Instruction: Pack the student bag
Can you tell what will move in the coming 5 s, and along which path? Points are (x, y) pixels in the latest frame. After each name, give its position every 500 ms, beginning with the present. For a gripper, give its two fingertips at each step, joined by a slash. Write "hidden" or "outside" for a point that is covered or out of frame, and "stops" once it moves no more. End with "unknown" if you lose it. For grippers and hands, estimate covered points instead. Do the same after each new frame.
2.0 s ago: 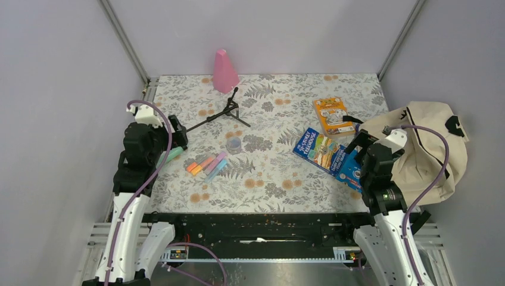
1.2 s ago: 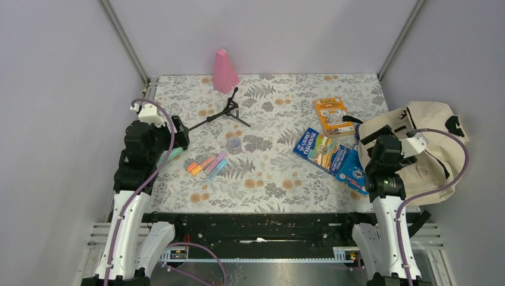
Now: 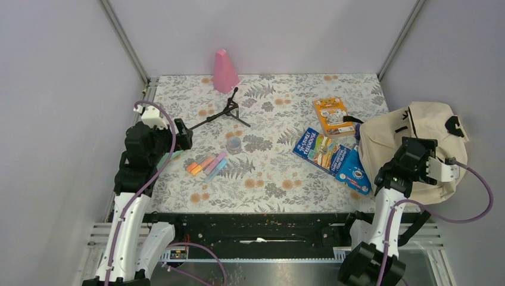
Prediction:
cream canvas backpack: (413, 152) (413, 152) (411, 152) (406, 132) (389, 108) (347, 112) (319, 119) (307, 121) (304, 123) (301, 124) (299, 126)
robot's left gripper: (167, 132)/(191, 131) (167, 133)/(191, 132) (167, 133)/(192, 132) (168, 133)/(193, 133) (198, 136)/(219, 146) (237, 133)/(252, 150) (270, 125)/(285, 144) (255, 123)/(274, 142) (263, 133)/(263, 134) (263, 129)/(264, 129) (260, 127)/(260, 127)
robot's right gripper: (420, 140)/(420, 164) (427, 138)/(426, 158) (427, 142)/(427, 149) (431, 117)/(431, 117) (387, 82)/(387, 82) (348, 93)/(348, 93) (310, 107)/(310, 107) (287, 106)/(287, 106) (279, 114)/(292, 110) (314, 125)/(338, 124) (331, 144)/(353, 150)

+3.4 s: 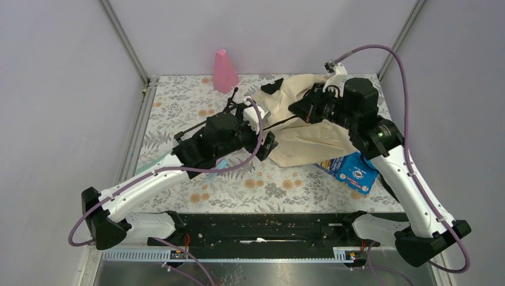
cream canvas backpack: (308, 121) (305, 122) (302, 124) (299, 125) (297, 127) (294, 129) (291, 130) (288, 132) (285, 133) (283, 134) (282, 131)
robot's left gripper: (259, 123)/(277, 142) (260, 131)/(262, 133) (265, 131)/(266, 131) (261, 127)/(261, 128) (256, 124)/(257, 125) (256, 124)/(256, 125) (256, 125)/(256, 126) (260, 129)/(260, 129) (260, 130)/(261, 130) (259, 125)/(260, 126) (258, 122)/(258, 122)
robot's right gripper: (290, 106)/(290, 106) (282, 110)/(283, 109) (303, 118)/(327, 115) (331, 142)/(355, 146) (320, 161)/(340, 170) (323, 157)/(339, 168) (323, 151)/(337, 159) (341, 131)/(341, 131) (323, 145)/(341, 149) (299, 163)/(314, 159) (290, 167)/(304, 159)

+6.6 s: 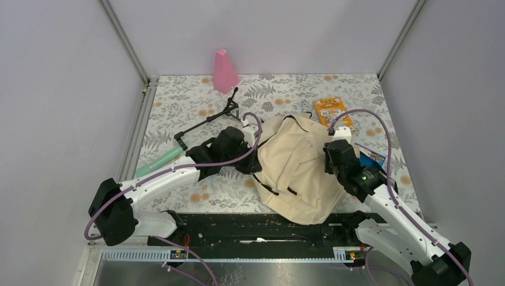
cream canvas backpack: (302, 167) (296, 169) (291, 170) stops
robot's left gripper: (261, 168)/(261, 168) (252, 168)/(260, 171) (250, 172)/(266, 184) (253, 183)/(265, 193) (247, 190)/(255, 196) (248, 195)/(253, 198) (248, 199)/(251, 201) (248, 197)/(254, 201) (257, 186)/(265, 192) (257, 189)/(264, 196) (257, 192)/(264, 199)
robot's right gripper: (326, 159)/(333, 158) (321, 154)/(345, 157) (325, 175)/(345, 182) (311, 176)/(328, 180) (283, 179)/(295, 178) (267, 193)/(276, 191) (263, 196)/(270, 195) (267, 196)/(267, 196) stops

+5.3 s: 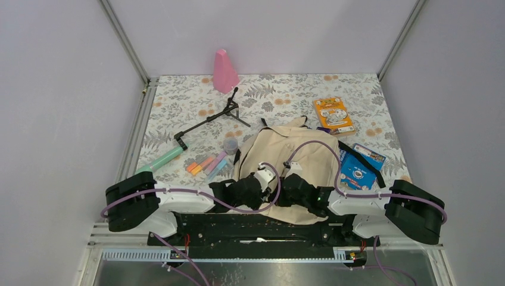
robot's left gripper: (257, 192)/(264, 199) (261, 193)/(261, 193) (261, 191)/(261, 191) (259, 185)/(259, 185) (251, 180)/(251, 180) (241, 171)/(242, 171) (238, 167)/(238, 167) (245, 159)/(245, 159) (257, 159)/(257, 159) stops
robot's right gripper: (269, 198)/(269, 198) (270, 198)/(270, 198) (270, 198)/(270, 198) (271, 198)/(271, 198) (271, 197)/(271, 197) (273, 195)/(273, 195) (276, 195)/(276, 195) (276, 192)/(288, 191) (269, 184)/(283, 174) (257, 183)/(270, 170) (255, 166)/(256, 165)

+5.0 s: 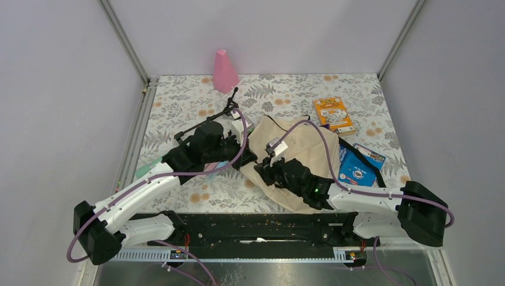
cream canvas backpack: (292, 164) (291, 164) (288, 165) (286, 168) (283, 174) (278, 173) (275, 172) (274, 174) (273, 176) (273, 181) (272, 186)
robot's left gripper: (257, 157)/(257, 157) (250, 150)/(250, 150) (244, 147)/(245, 147) (240, 146)/(240, 146) (233, 143)/(233, 143) (231, 141)/(231, 141) stops
robot's right gripper: (255, 166)/(256, 165) (255, 165)/(256, 165) (253, 168)/(254, 168) (253, 174)/(254, 174) (250, 187)/(251, 187) (251, 189)/(254, 185) (240, 175)/(255, 164) (233, 164)/(238, 161) (238, 172)/(238, 172) (242, 185)/(242, 185) (243, 196)/(243, 196)

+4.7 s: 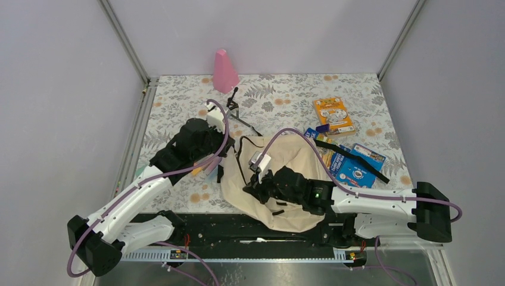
cream canvas backpack: (273, 182) (270, 186) (268, 186) (266, 186) (265, 186) (265, 188) (264, 195) stops
robot's left gripper: (234, 140)/(234, 140) (229, 137)/(229, 137) (227, 136)/(227, 136) (232, 136)/(232, 136) (234, 137)/(234, 137) (234, 136)/(234, 136) (235, 141)/(235, 141) (240, 143)/(240, 143) (246, 145)/(246, 145) (230, 133)/(248, 136) (209, 143)/(230, 143)
robot's right gripper: (244, 188)/(244, 188) (241, 200)/(241, 200) (249, 204)/(249, 203) (247, 193)/(261, 174) (230, 165)/(250, 155) (230, 168)/(230, 168) (233, 182)/(233, 182) (232, 184)/(232, 184) (238, 182)/(238, 182) (249, 181)/(249, 181) (263, 168)/(263, 168)

